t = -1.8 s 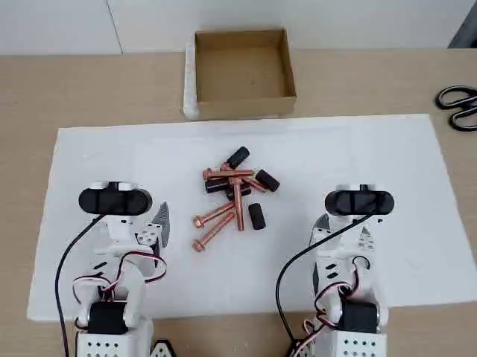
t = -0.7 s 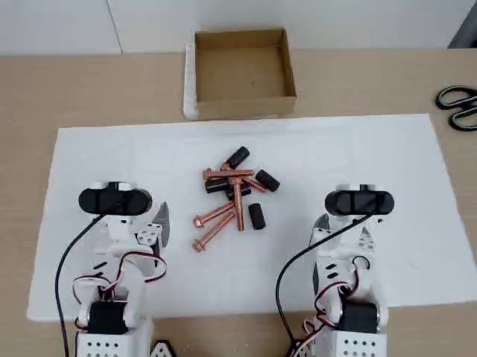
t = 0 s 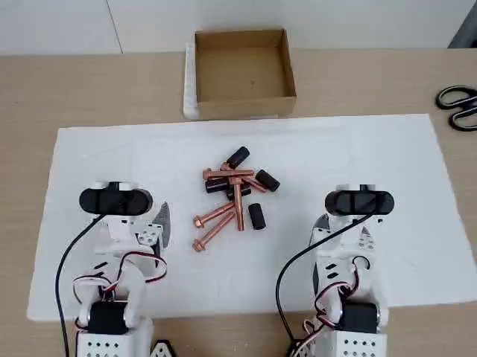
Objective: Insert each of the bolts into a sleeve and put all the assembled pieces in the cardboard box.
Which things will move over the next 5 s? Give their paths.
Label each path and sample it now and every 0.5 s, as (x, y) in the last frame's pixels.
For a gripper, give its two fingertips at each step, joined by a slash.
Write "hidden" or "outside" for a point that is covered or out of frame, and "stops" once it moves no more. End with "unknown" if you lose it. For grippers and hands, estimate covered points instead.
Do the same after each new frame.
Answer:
black sleeve: (256, 216) (256, 216) (256, 216) (256, 216) (256, 216) (256, 216) (256, 216) (256, 216) (261, 215) (270, 208) (293, 184)
right gripper: (326, 213)/(344, 211) (370, 187)/(392, 200) (413, 161)/(439, 189) (433, 144)/(462, 181) (360, 164)/(388, 180) (287, 184)/(313, 178) (255, 198)/(281, 192) (246, 215)/(271, 209) (253, 214)/(272, 209) (262, 207)/(277, 204) (285, 181)/(301, 180)

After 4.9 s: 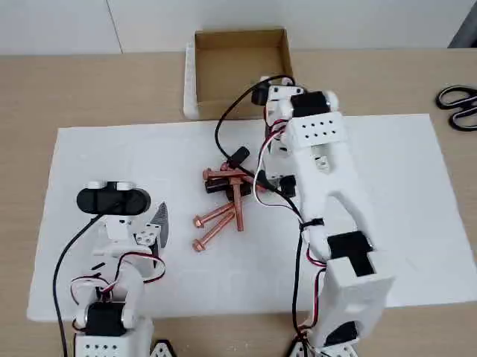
black sleeve: (288, 184) (316, 181) (344, 178) (364, 181) (370, 182) (370, 182) (370, 182) (370, 182) (354, 180) (332, 178) (329, 178)
copper bolt: (238, 203) (238, 203) (238, 203) (238, 203) (238, 203) (238, 203) (239, 200) (226, 184) (173, 167) (160, 188) (160, 193)
left gripper: (144, 205)/(164, 202) (158, 180)/(183, 177) (173, 154)/(201, 152) (217, 174)/(240, 177) (230, 187)/(249, 188) (232, 190)/(245, 190) (235, 188)/(243, 188) (223, 171)/(232, 172) (171, 154)/(180, 156) (159, 175)/(168, 178) (159, 180)/(170, 183)
right gripper: (279, 182)/(296, 180) (308, 178)/(324, 178) (336, 173)/(352, 176) (356, 176)/(372, 180) (362, 177)/(378, 181) (362, 177)/(378, 181) (362, 177)/(378, 181) (362, 177)/(378, 181) (347, 175)/(362, 178) (325, 175)/(341, 176) (321, 175)/(337, 176)

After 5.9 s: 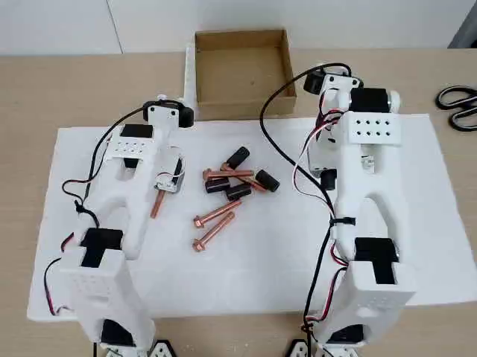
black sleeve: (329, 178) (329, 178) (335, 172) (341, 165) (334, 174) (300, 185) (270, 195) (268, 201) (268, 202) (265, 205) (253, 210)
copper bolt: (161, 192) (164, 192) (159, 190) (153, 187) (152, 178) (158, 173) (177, 153) (171, 113) (163, 125) (182, 145) (213, 161)
left gripper: (159, 179)/(172, 181) (162, 178)/(171, 181) (158, 176)/(167, 178) (153, 173)/(162, 175) (152, 163)/(161, 165) (158, 156)/(167, 159) (175, 134)/(185, 136) (162, 93)/(178, 91) (150, 109)/(169, 107) (171, 125)/(189, 124) (204, 143)/(221, 142)
right gripper: (321, 175)/(337, 176) (321, 175)/(337, 176) (325, 170)/(344, 169) (329, 164)/(352, 163) (321, 166)/(346, 165) (291, 173)/(310, 171) (258, 192)/(278, 184) (256, 196)/(277, 191) (256, 198)/(276, 192) (253, 201)/(273, 194) (242, 207)/(261, 200)

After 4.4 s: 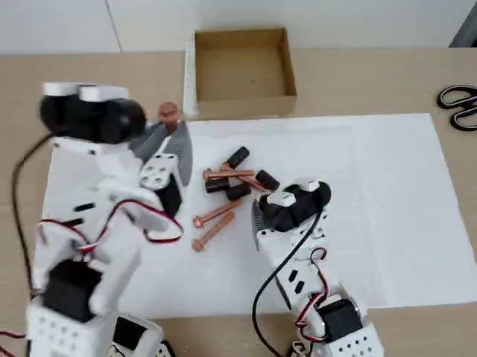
black sleeve: (267, 204) (256, 209) (252, 211) (249, 214) (246, 216) (246, 216) (244, 217) (244, 217) stops
copper bolt: (176, 142) (207, 157) (224, 169) (231, 177) (236, 184) (238, 186) (238, 187) (238, 190) (236, 194) (236, 197) (236, 202)
left gripper: (164, 122)/(183, 120) (198, 140)/(215, 138) (217, 154)/(233, 152) (225, 163)/(240, 162) (230, 171)/(245, 171) (232, 175)/(247, 175) (232, 176)/(247, 176) (233, 181)/(247, 181) (231, 186)/(246, 185) (232, 188)/(247, 187) (233, 194)/(247, 192)
right gripper: (255, 200)/(275, 193) (244, 206)/(263, 199) (240, 208)/(259, 201) (238, 213)/(256, 204) (236, 217)/(254, 207) (235, 217)/(253, 208) (234, 218)/(252, 208) (234, 218)/(251, 208) (233, 218)/(251, 208) stops

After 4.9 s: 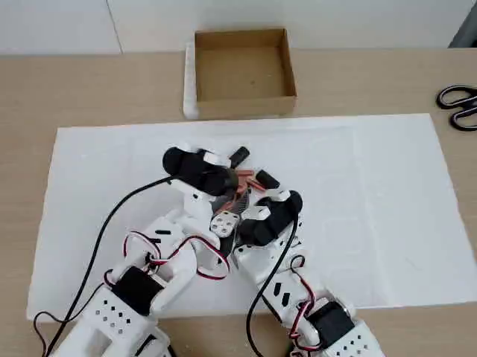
black sleeve: (240, 218) (240, 218) hidden hidden (239, 217) (241, 216) (259, 211) (298, 163) (283, 52) (268, 48) (261, 63)
copper bolt: (236, 201) (236, 206) (236, 209) (236, 211) (238, 213) (242, 213) (260, 208) (298, 159) (284, 50) (268, 45) (263, 60)
left gripper: (233, 193)/(247, 190) (233, 199)/(247, 199) (232, 203)/(246, 204) (231, 207)/(245, 209) (229, 206)/(245, 215) (211, 201)/(228, 217) (120, 175)/(147, 173) (76, 182)/(104, 175) (72, 191)/(100, 184) (74, 194)/(101, 187) (75, 195)/(101, 188)
right gripper: (231, 220)/(247, 210) (231, 220)/(247, 210) (231, 220)/(247, 210) (231, 220)/(247, 210) (231, 220)/(247, 210) (234, 218)/(250, 208) (251, 205)/(269, 200) (288, 151)/(309, 150) (273, 48)/(293, 45) (258, 47)/(277, 43) (255, 64)/(273, 60)

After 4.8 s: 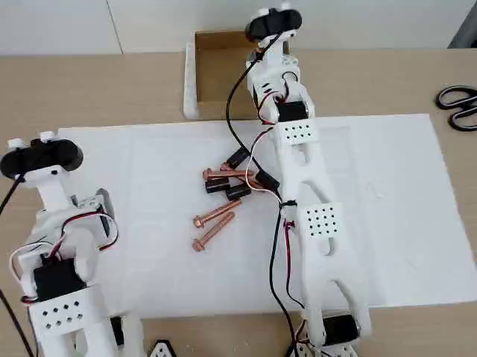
black sleeve: (261, 63) hidden hidden hidden (276, 89) stops
copper bolt: (260, 60) (269, 61) (277, 63) (281, 47) (284, 26) (274, 178) (341, 172) hidden (350, 170) stops
black sleeve: (268, 181) (268, 181) (268, 181) (268, 181) (268, 181) (265, 183) (254, 202) stops
left gripper: (75, 195)/(101, 188) (75, 195)/(101, 188) (75, 195)/(101, 188) (74, 194)/(101, 187) (72, 192)/(100, 185) (77, 202)/(104, 196) (82, 210)/(110, 206) (82, 210)/(110, 207) (89, 208)/(118, 206) (99, 203)/(128, 202) (100, 202)/(128, 201)
right gripper: (252, 62)/(269, 59) (259, 67)/(278, 62) (266, 71)/(287, 66) (270, 50)/(293, 44) (273, 22)/(300, 16) (315, 4)/(350, 0) (354, 52)/(392, 42) (323, 103)/(353, 99) (358, 116)/(389, 119) (348, 143)/(378, 143) (341, 179)/(368, 176)

